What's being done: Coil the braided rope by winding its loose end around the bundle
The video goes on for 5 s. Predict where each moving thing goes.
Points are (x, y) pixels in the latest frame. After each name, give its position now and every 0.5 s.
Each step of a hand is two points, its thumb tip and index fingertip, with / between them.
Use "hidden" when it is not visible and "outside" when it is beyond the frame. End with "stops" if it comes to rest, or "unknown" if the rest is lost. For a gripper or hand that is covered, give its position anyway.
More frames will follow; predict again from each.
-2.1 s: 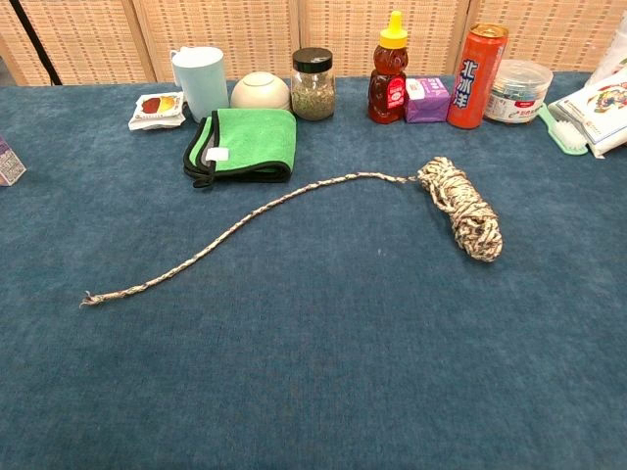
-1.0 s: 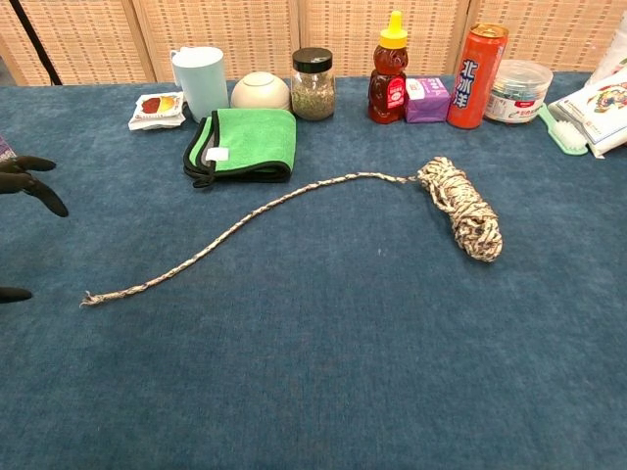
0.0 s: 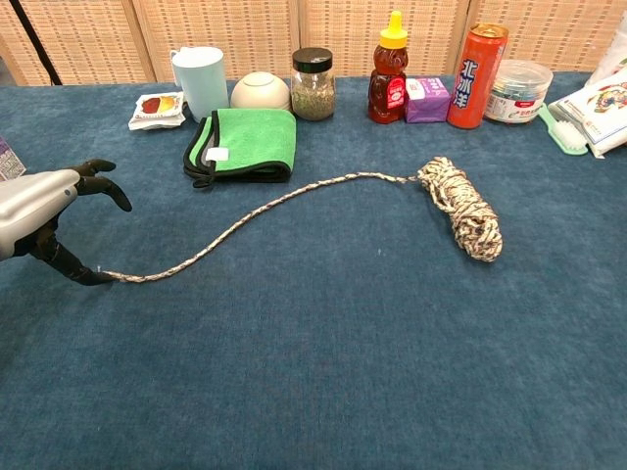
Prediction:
left robot hand: (113, 278)/(129, 210) (114, 270)/(131, 206) (124, 284)/(139, 235) (134, 277)/(146, 242) (137, 275)/(140, 247) (139, 276)/(138, 253) (137, 265)/(139, 257) (140, 264)/(140, 258) (140, 265)/(140, 258) (136, 264)/(135, 258) (127, 241)/(126, 235)

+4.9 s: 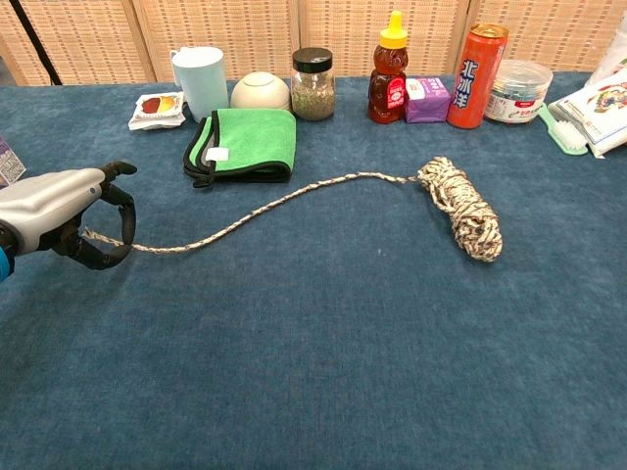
braided rope bundle: (457, 203) (457, 203) (457, 203) (457, 203) (457, 203) (455, 203) (449, 203) (449, 200) (451, 204) (451, 204) (441, 197)
left robot hand: (129, 247)/(128, 241) (112, 201)/(111, 195) (75, 97)/(72, 91) (59, 56)/(55, 49) (48, 45)/(44, 39) (46, 50)/(42, 43) (45, 51)/(40, 45) (45, 53)/(40, 46) (45, 58)/(41, 52) (42, 59)/(38, 53) (48, 52)/(42, 45)
right robot hand: outside outside outside (572, 197)/(529, 71) (464, 193)/(445, 82) (460, 238)/(450, 135) (479, 239)/(473, 139) (502, 221)/(485, 119) (486, 250)/(469, 154) (478, 252)/(470, 190) (473, 222)/(468, 181)

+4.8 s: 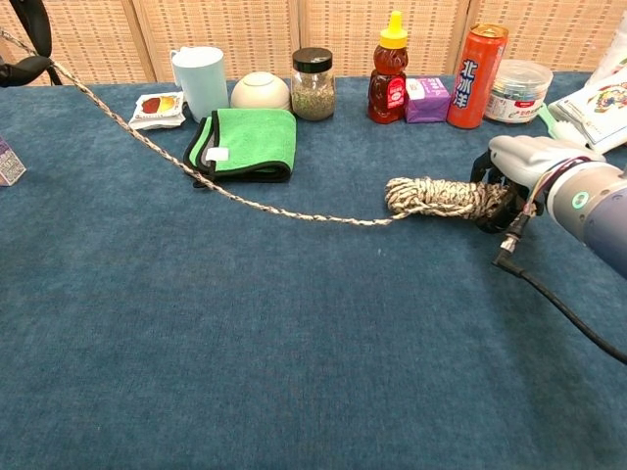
braided rope bundle: (446, 198) (434, 195) (410, 190) (393, 219) (377, 249) (354, 257) (337, 189) (344, 109) (361, 84) (357, 105) (352, 130)
left robot hand: (50, 61)/(45, 54) (44, 39)/(38, 32) outside outside outside outside outside (204, 19)/(202, 16) (211, 38)/(209, 31) (229, 21)/(226, 14) outside
right robot hand: (478, 224)/(473, 183) (464, 218)/(460, 177) (445, 210)/(437, 168) (431, 238)/(417, 194) (418, 267)/(398, 222) (403, 280)/(379, 229) (387, 222)/(377, 167) (385, 143)/(395, 93) (391, 110)/(410, 70) (385, 128)/(403, 90) (383, 152)/(398, 114)

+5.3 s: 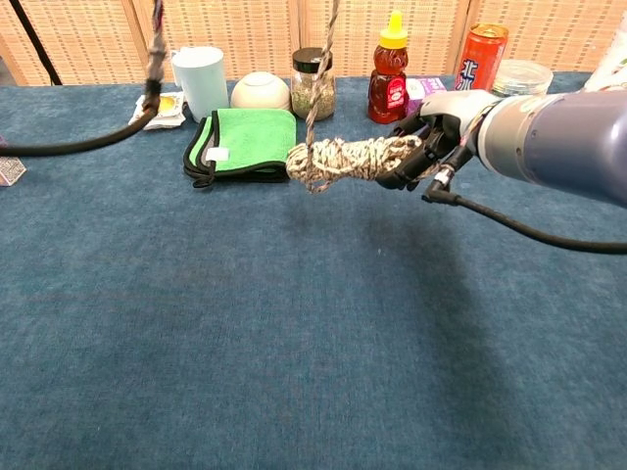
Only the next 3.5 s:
braided rope bundle: (349, 159) (335, 196) (309, 241) (288, 164) (295, 81) (329, 29) (381, 14) (407, 10)
left robot hand: outside outside outside (255, 7)/(255, 0) (252, 40)/(251, 32) (250, 89)/(248, 81) (249, 124)/(248, 117) (247, 140)/(246, 133)
right robot hand: (378, 180)/(389, 140) (369, 214)/(369, 171) (357, 258)/(346, 208) (344, 189)/(341, 135) (342, 110)/(364, 63) (359, 56)/(395, 16) (393, 34)/(421, 0) (411, 24)/(436, 0)

